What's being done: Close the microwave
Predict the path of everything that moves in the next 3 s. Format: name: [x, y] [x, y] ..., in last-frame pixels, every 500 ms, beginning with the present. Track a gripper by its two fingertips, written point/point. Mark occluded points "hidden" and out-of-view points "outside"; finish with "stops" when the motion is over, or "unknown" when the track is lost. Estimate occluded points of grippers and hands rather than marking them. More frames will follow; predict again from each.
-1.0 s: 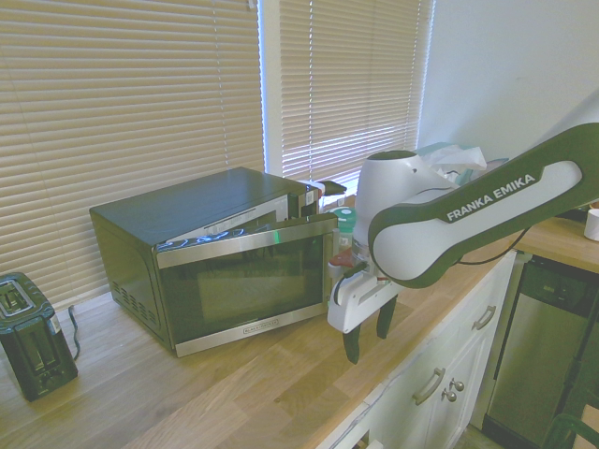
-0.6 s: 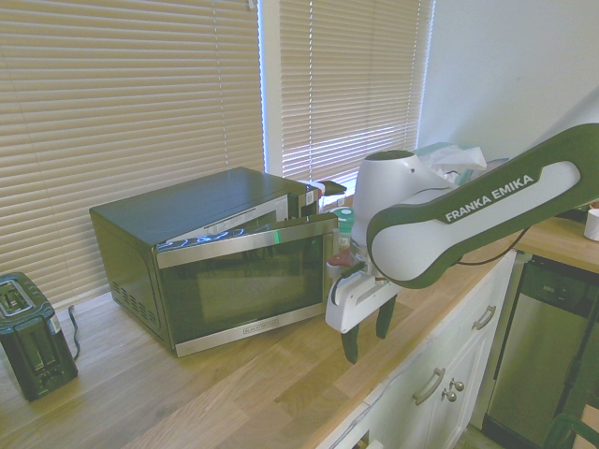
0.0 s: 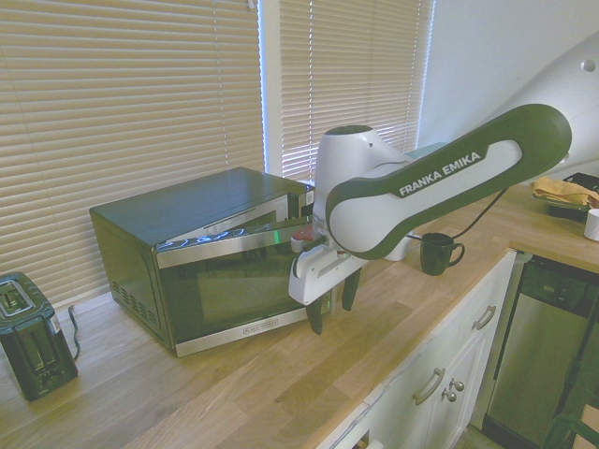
black microwave door: [249, 283] [249, 283] [244, 279] [238, 274] [232, 269] stops
robot gripper: [318, 334]/[346, 310] [296, 311]/[324, 287] [278, 283]/[307, 261] [266, 268]/[294, 249] [254, 253]/[281, 237] [251, 271]/[280, 252] [276, 305]/[300, 283]

